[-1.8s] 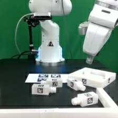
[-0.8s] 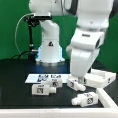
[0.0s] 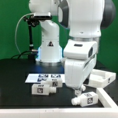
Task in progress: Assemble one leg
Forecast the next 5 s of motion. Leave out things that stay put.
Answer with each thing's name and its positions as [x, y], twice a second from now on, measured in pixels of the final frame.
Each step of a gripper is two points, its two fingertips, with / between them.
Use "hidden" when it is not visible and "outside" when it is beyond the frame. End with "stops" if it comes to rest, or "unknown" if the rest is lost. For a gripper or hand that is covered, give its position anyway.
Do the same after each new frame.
white table leg with tags: [86, 99] [86, 99] [86, 99] [86, 99] [90, 100] [86, 99] [68, 82] [50, 73] [30, 71] [25, 74] [20, 77]
gripper: [79, 94]/[85, 84] [83, 99]/[85, 91] [83, 100]/[85, 92] [81, 105]/[83, 96] [81, 102]/[82, 98] [76, 100]/[77, 96] [51, 75]/[56, 73] [43, 74]/[48, 73] [23, 71]/[29, 70] [23, 71]/[29, 70] [12, 77]/[18, 76]

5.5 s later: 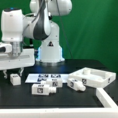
white table leg with tags: [76, 85] [76, 85] [76, 85] [76, 85] [76, 85] [76, 85] [76, 85] [75, 85] [73, 80] [56, 70] [43, 74]
gripper: [9, 78]/[15, 77] [17, 73]/[32, 70] [44, 71]/[58, 69] [43, 71]/[58, 70] [61, 75]/[75, 73] [71, 81]/[84, 78] [69, 84]/[83, 81] [72, 83]/[80, 82] [71, 79]/[77, 78] [53, 62]/[59, 61] [37, 75]/[42, 73]

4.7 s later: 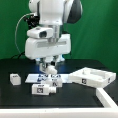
white table leg with tags: [48, 69] [39, 77] [39, 77] [32, 71] [19, 73] [8, 81] [9, 83] [12, 84] stops
gripper: [46, 67]/[51, 66] [37, 75]/[42, 73] [37, 75]/[42, 73] [32, 69]/[38, 68] [14, 72]/[20, 71] [5, 80]/[11, 78] [8, 82]/[13, 80] [9, 83]/[16, 79] [10, 81]/[21, 76] [34, 72]/[46, 69] [34, 72]/[46, 69]

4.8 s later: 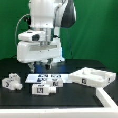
white square tabletop: [93, 77] [93, 77] [93, 77] [93, 77] [93, 77] [93, 77] [93, 77] [95, 78] [95, 76] [84, 66] [84, 67]
gripper: [34, 72]/[46, 69] [40, 69]/[53, 68] [54, 68]/[69, 67] [55, 68]/[70, 68] [68, 69]/[82, 71] [68, 70]/[83, 71] [71, 73]/[84, 76] [75, 74]/[86, 76] [80, 75]/[81, 75] [68, 68]/[69, 68] [63, 63]/[65, 63]

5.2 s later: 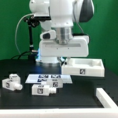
white square tabletop: [83, 67] [80, 67] [78, 67] [75, 68] [73, 79] [73, 82] [75, 91] [79, 96] [80, 97] [78, 95] [77, 93]
gripper: [64, 65]/[65, 65] [59, 69]/[60, 69] [56, 67]/[57, 67] [50, 68]/[52, 68] [46, 75]/[48, 75] [45, 81]/[47, 81] [47, 90]/[49, 90] [53, 96]/[55, 96] [53, 98]/[54, 98] [50, 94]/[52, 94] [48, 90]/[50, 90]

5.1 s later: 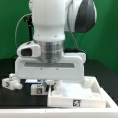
white table leg with tags: [42, 90] [42, 90] [40, 90] [38, 90] [37, 90] stops
white square tabletop: [77, 92] [83, 92] [78, 93] [79, 98] [79, 100] stops
gripper: [48, 91]/[50, 91] [56, 90]/[57, 90] [51, 94]/[53, 94] [48, 97]/[50, 97] [53, 102]/[55, 102] [47, 101]/[60, 103] [45, 89]/[65, 91] [43, 81]/[63, 83] [45, 75]/[62, 79] [53, 74]/[69, 78] [51, 75]/[66, 79]

